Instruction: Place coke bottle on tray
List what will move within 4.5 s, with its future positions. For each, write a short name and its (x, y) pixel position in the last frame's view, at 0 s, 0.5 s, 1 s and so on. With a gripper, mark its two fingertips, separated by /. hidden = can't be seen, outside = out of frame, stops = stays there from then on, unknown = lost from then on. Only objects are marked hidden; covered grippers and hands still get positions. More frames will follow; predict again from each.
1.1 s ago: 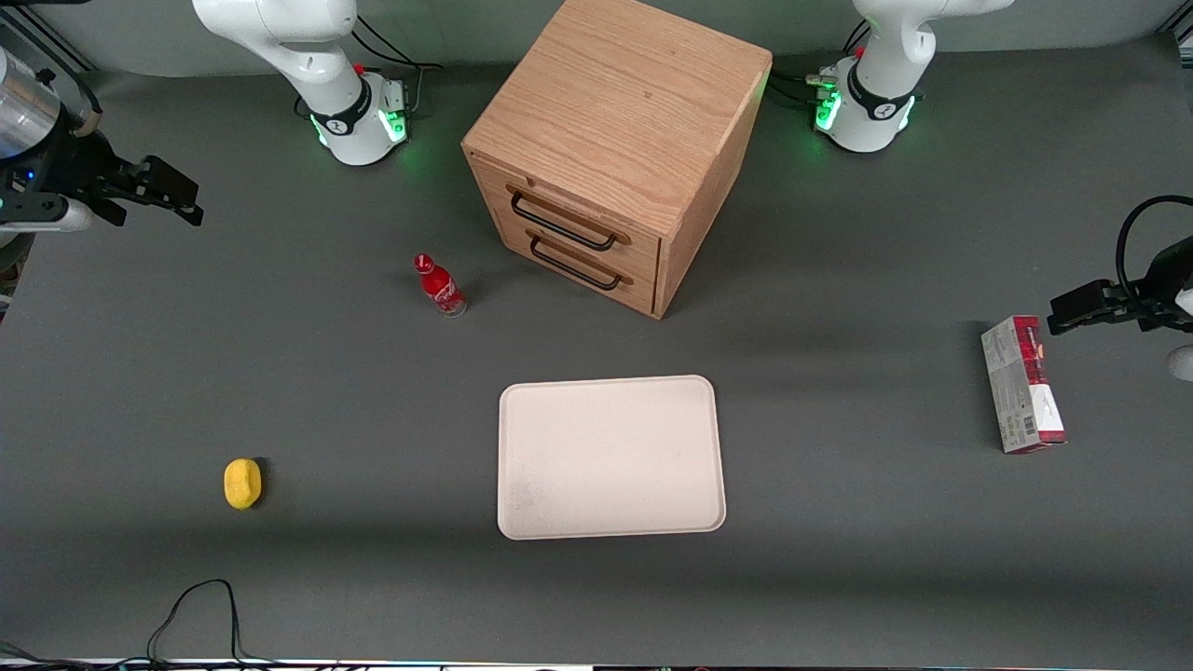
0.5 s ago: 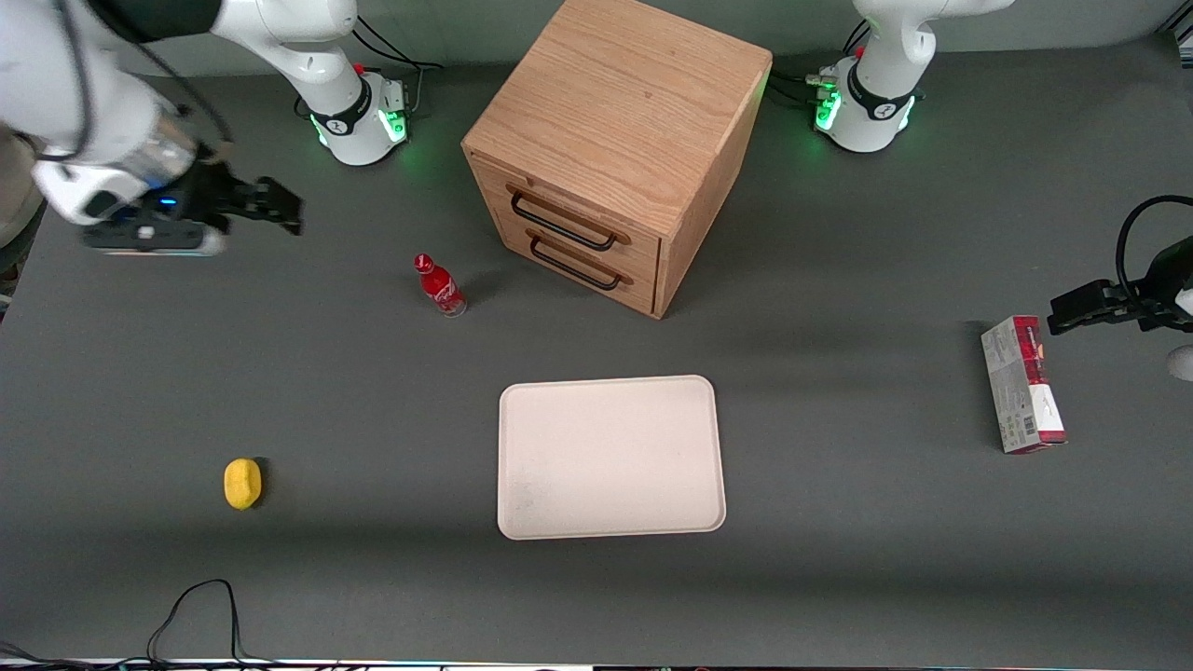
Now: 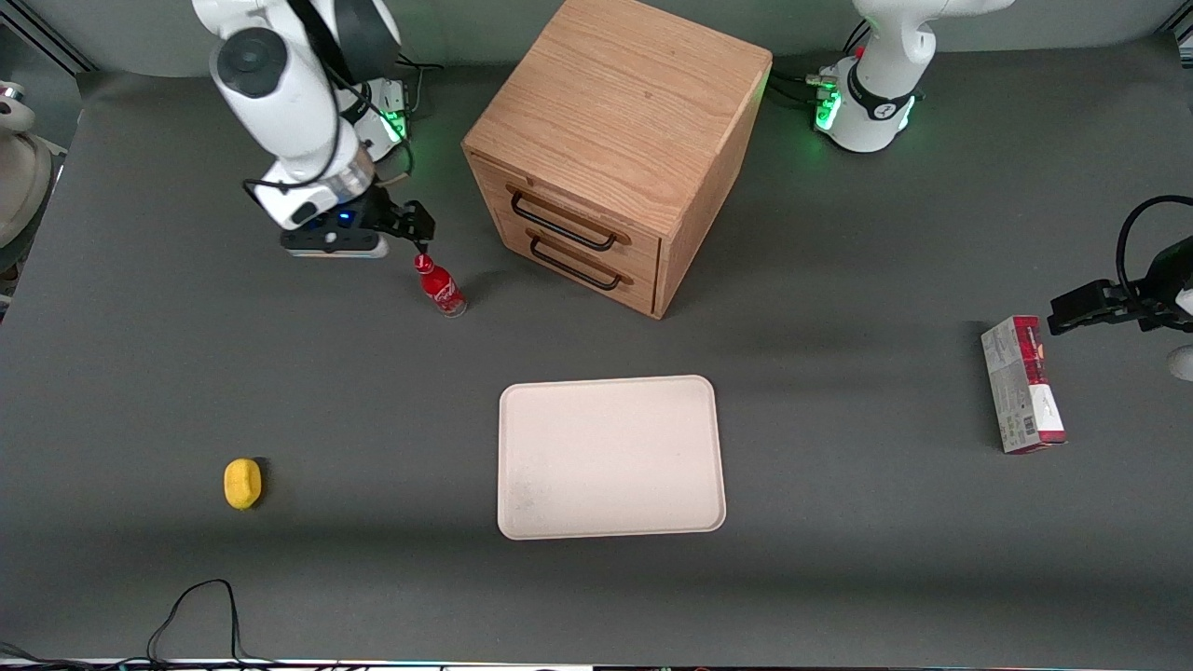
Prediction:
red coke bottle: (440, 285) (440, 285) (440, 285) (436, 296) (429, 314) (451, 351) (518, 417) (528, 461) (526, 479) (526, 481)
left gripper: (423, 250)/(429, 233) (427, 260)/(433, 243) (431, 270)/(438, 253) (425, 285)/(432, 268) (412, 303)/(420, 286) (434, 341)/(441, 324) (509, 413)/(514, 395) (524, 460)/(527, 442) (526, 481)/(528, 459) (518, 463)/(529, 428)

